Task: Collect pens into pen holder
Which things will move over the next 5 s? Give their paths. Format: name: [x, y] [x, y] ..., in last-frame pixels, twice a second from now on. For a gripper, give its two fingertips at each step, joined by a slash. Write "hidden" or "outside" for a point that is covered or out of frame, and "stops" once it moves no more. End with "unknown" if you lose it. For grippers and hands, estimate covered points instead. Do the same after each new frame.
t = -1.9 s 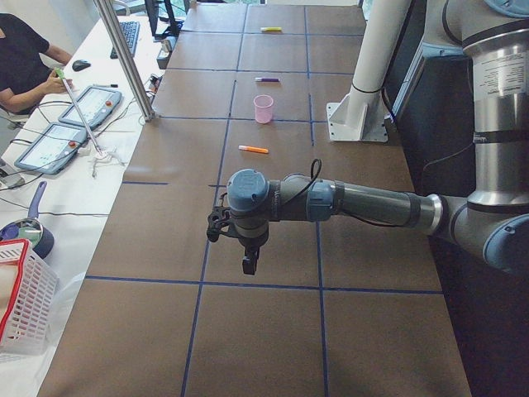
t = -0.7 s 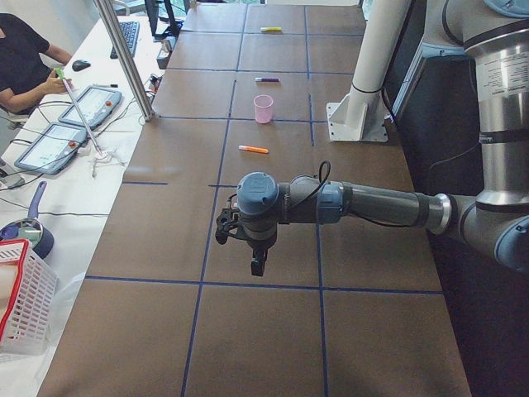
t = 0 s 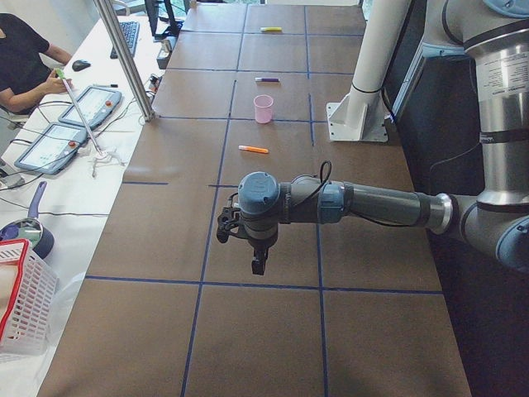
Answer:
green pen: hidden hidden [251, 208] [251, 208] [251, 208] [251, 208] [251, 208] [251, 208] [251, 208] [248, 192] [245, 151]
robot's left gripper: [261, 268]/[267, 238] [253, 248]/[261, 221] [234, 221]/[242, 198] [240, 209]/[248, 190] [249, 211]/[256, 193] [248, 214]/[254, 197] [248, 215]/[254, 200] [249, 215]/[254, 202] [250, 212]/[252, 205] [246, 206]/[247, 202] [243, 164]/[244, 161]

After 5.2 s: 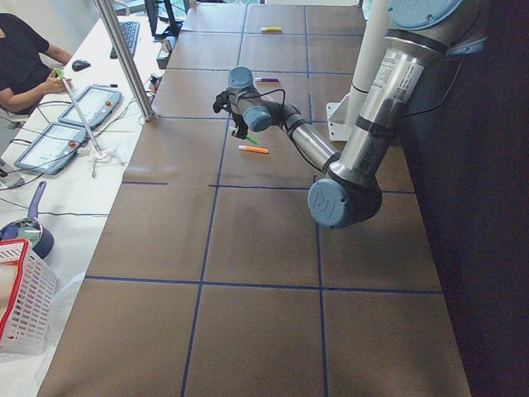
green pen: [244, 136] [252, 113] [260, 90] [260, 96] [260, 105] [260, 106] [260, 106] [260, 106] hidden hidden hidden
robot's left gripper: [244, 140]/[246, 137] [250, 99]/[252, 96] [257, 91]/[259, 88] [258, 90]/[259, 88] [256, 90]/[258, 86] [255, 98]/[262, 86] [249, 104]/[257, 90] [247, 121]/[253, 106] [251, 137]/[259, 123] stops
robot's right gripper: [282, 2]/outside [282, 2]/outside [282, 2]/outside [282, 3]/outside [282, 3]/outside [283, 3]/outside [283, 8]/[281, 4] [278, 15]/[276, 9] [272, 25]/[272, 19] [271, 32]/[271, 26] [272, 33]/[272, 29]

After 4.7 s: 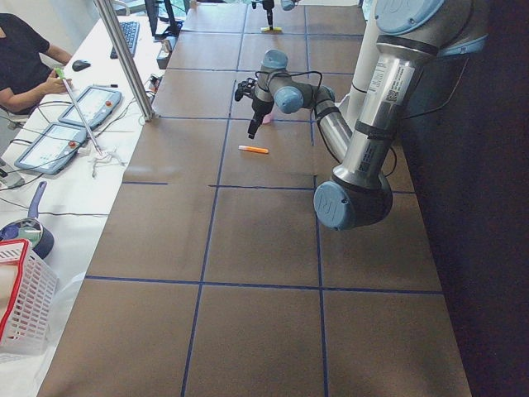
yellow pen: [271, 29] [271, 29] [270, 28] [269, 26] [267, 26] [262, 31] [261, 44] [260, 57] [259, 70] [259, 76] hidden
robot's right gripper: [272, 33]/[272, 27] [272, 33]/[272, 30] [272, 34]/[272, 31] [271, 33]/[271, 32] [267, 29]/[267, 28] [261, 35]/[261, 35] [255, 49]/[255, 49] [256, 68]/[256, 68] [259, 77]/[259, 77] [260, 84]/[260, 83] [258, 89]/[258, 88]

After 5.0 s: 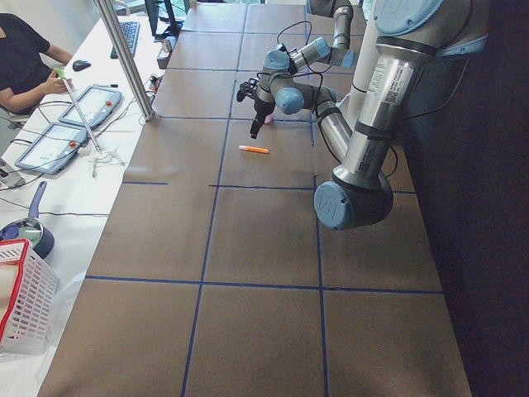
orange pen: [254, 150] [254, 150] [254, 150] [254, 150] [254, 150] [254, 150] [254, 150] [254, 149] [253, 133] [253, 117] [254, 104]
robot's left gripper: [254, 139]/[261, 125] [252, 140]/[259, 127] [252, 147]/[260, 134] [249, 151]/[258, 139] [249, 152]/[256, 140] [249, 155]/[254, 144] [249, 155]/[253, 146] [252, 154]/[253, 151] [252, 149]/[253, 146] [250, 125]/[251, 122] [252, 107]/[253, 104]
robot's right gripper: [258, 89]/[258, 88] [261, 84]/[260, 81] [269, 77]/[268, 74] [272, 76]/[271, 72] [270, 66]/[270, 63] [268, 57]/[269, 55] [265, 45]/[267, 44] [265, 44]/[267, 43] [263, 41]/[266, 40] stops

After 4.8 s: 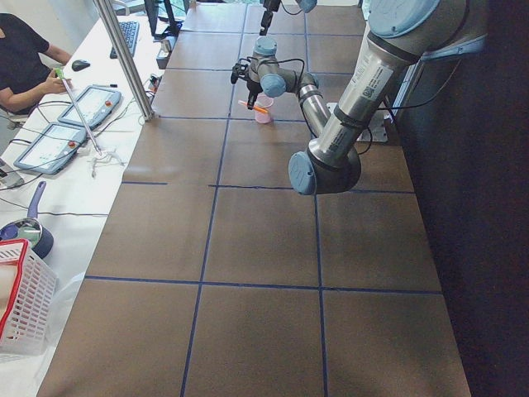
orange pen: [253, 107] [255, 97] [257, 88] [258, 87] [259, 88] [262, 105] [263, 108] [263, 108] hidden hidden hidden
robot's left gripper: [251, 110]/[252, 108] [254, 97]/[255, 94] [255, 89]/[255, 86] [257, 91]/[257, 89] [257, 91]/[258, 87] [259, 96]/[261, 83] [258, 92]/[262, 77] [246, 108]/[251, 93] [243, 128]/[250, 114] stops
robot's right gripper: [261, 38]/[264, 38] [260, 39]/[263, 39] [260, 41]/[263, 40] [259, 41]/[262, 40] [259, 41]/[262, 40] [259, 40]/[262, 40] [260, 47]/[263, 45] [262, 63]/[265, 57] [266, 76]/[267, 67] [265, 82]/[266, 73] [268, 84]/[268, 76]

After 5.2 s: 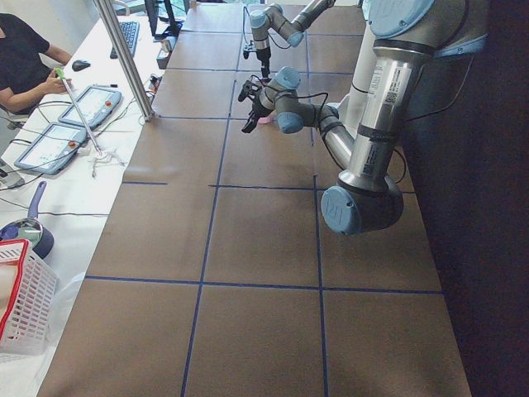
robot's left gripper: [244, 132]/[250, 117] [244, 132]/[251, 117] [244, 132]/[251, 117] [244, 132]/[251, 117] [244, 132]/[251, 116] [244, 132]/[251, 116] [244, 132]/[251, 116] [244, 131]/[251, 115] [244, 131]/[251, 115] [244, 131]/[251, 115] [245, 144]/[253, 130]
robot's right gripper: [268, 84]/[269, 76] [268, 85]/[269, 78] [268, 86]/[268, 80] [269, 85]/[269, 83] [265, 83]/[266, 81] [262, 84]/[263, 83] [260, 84]/[261, 83] [260, 84]/[261, 83] [260, 85]/[261, 84] [261, 87]/[262, 85] [263, 82]/[265, 80]

